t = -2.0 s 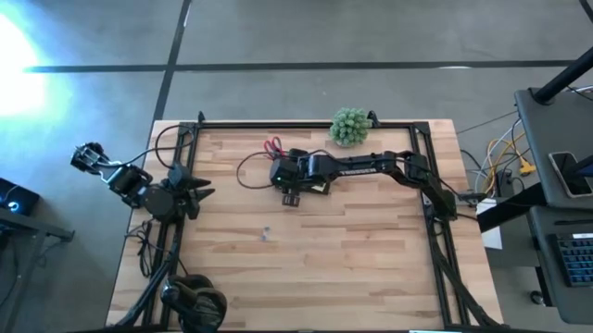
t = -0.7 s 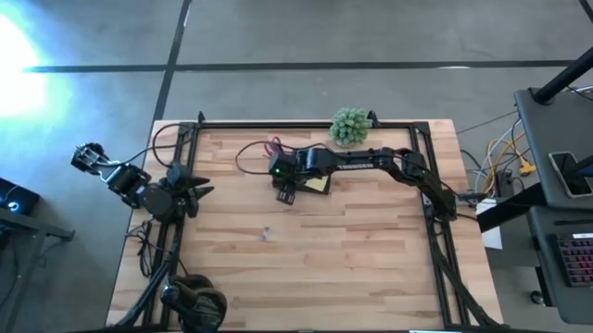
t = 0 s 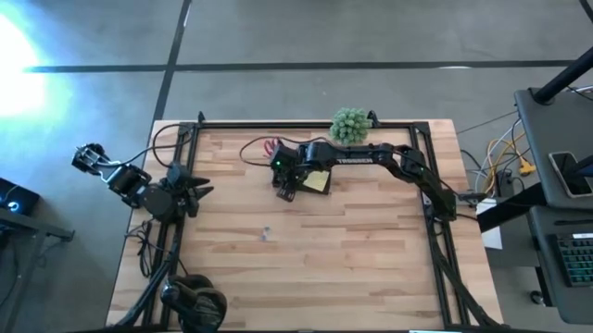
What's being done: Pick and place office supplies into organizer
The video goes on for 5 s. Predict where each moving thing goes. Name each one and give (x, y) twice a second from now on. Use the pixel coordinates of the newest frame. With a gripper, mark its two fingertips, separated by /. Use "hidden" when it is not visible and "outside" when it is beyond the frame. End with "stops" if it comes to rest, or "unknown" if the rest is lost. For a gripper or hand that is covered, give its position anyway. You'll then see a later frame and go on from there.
robot's right gripper: (285, 188)/(288, 180) (285, 193)/(289, 184) (278, 191)/(281, 182) (272, 210)/(272, 202) (271, 210)/(272, 202) (275, 219)/(275, 217) (273, 218)/(274, 217) (273, 218)/(273, 217) (262, 227)/(262, 219) (268, 230)/(271, 221) (262, 227)/(270, 221)

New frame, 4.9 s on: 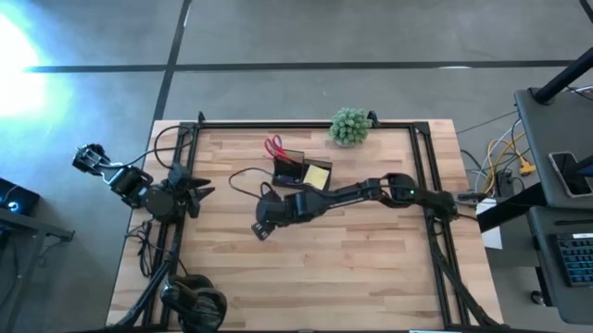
robot's left gripper: (212, 183)/(216, 189) (225, 204)/(227, 211) (251, 228)/(252, 235) (263, 240)/(264, 248) (265, 235)/(266, 243) (269, 233)/(269, 241) (268, 238)/(268, 243) (266, 241)/(266, 243) (275, 203)/(276, 205) (292, 179)/(293, 180) (296, 175)/(298, 179)
robot's right gripper: (264, 222)/(272, 216) (266, 222)/(273, 214) (295, 194)/(301, 184) (305, 195)/(310, 185) (305, 196)/(311, 185) (305, 195)/(310, 185) (305, 194)/(310, 184) (305, 193)/(310, 183) (307, 176)/(316, 167) (310, 171)/(319, 162) (310, 171)/(319, 163)

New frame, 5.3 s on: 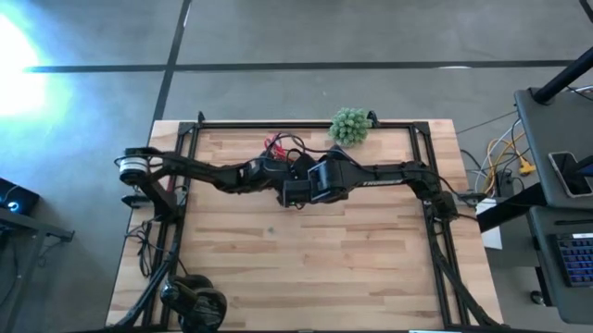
robot's left gripper: (289, 170)/(294, 179) (290, 189)/(292, 199) (292, 199)/(292, 206) (300, 194)/(299, 200) (298, 193)/(296, 199) (295, 197)/(293, 203) (295, 196)/(295, 202) (292, 200)/(293, 206) (294, 196)/(295, 202) (297, 199)/(299, 205) (295, 202)/(295, 204)
robot's right gripper: (310, 171)/(319, 163) (313, 183)/(321, 174) (326, 183)/(334, 174) (340, 181)/(348, 173) stops

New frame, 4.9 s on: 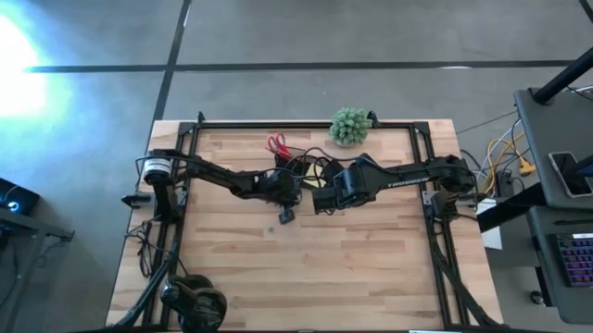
robot's left gripper: (295, 202)/(296, 204) (291, 190)/(291, 192) (287, 170)/(288, 172) (288, 170)/(291, 175) (286, 166)/(290, 173) (280, 159)/(286, 163) (281, 161)/(287, 163) (278, 149)/(285, 151) (270, 203)/(272, 210) (274, 223)/(271, 232) (273, 225)/(268, 232)

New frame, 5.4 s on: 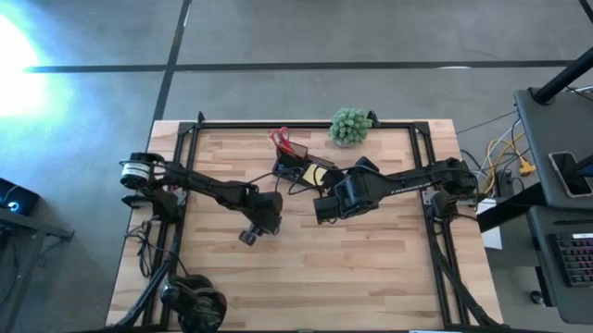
yellow sticky note pad: (315, 174) (315, 174) (315, 174) (315, 174) (315, 173) (316, 167) (315, 162) stops
robot's left gripper: (274, 226)/(270, 233) (273, 227)/(271, 229) (288, 179)/(288, 181) (286, 161)/(286, 164) (288, 165)/(289, 167) (285, 163)/(289, 170) (289, 166)/(293, 178) (276, 162)/(280, 176) (256, 162)/(257, 173) (249, 172)/(249, 183) (247, 180)/(242, 193)
robot's right gripper: (339, 182)/(347, 173) (339, 182)/(347, 173) (339, 182)/(347, 173) (339, 182)/(347, 173) (339, 182)/(347, 173) (339, 182)/(347, 173) (339, 182)/(347, 173) (335, 188)/(343, 179) (339, 174)/(346, 164) (382, 139)/(392, 133) (362, 180)/(365, 173)

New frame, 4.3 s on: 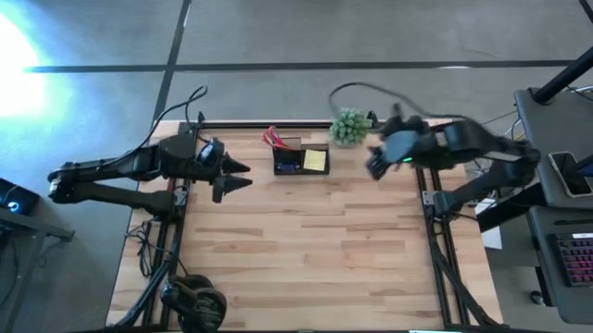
robot's left gripper: (250, 169)/(252, 180) (247, 173)/(245, 185) (242, 187)/(236, 199) (232, 192)/(225, 203) (233, 194)/(226, 204) (235, 196)/(230, 205) stops
robot's right gripper: (365, 148)/(374, 139) (374, 162)/(379, 154) (369, 183)/(369, 176) (373, 196)/(368, 188) (373, 200)/(368, 192) (373, 199)/(370, 191) (390, 197)/(386, 188) (388, 204)/(384, 194) (377, 208)/(375, 199) stops

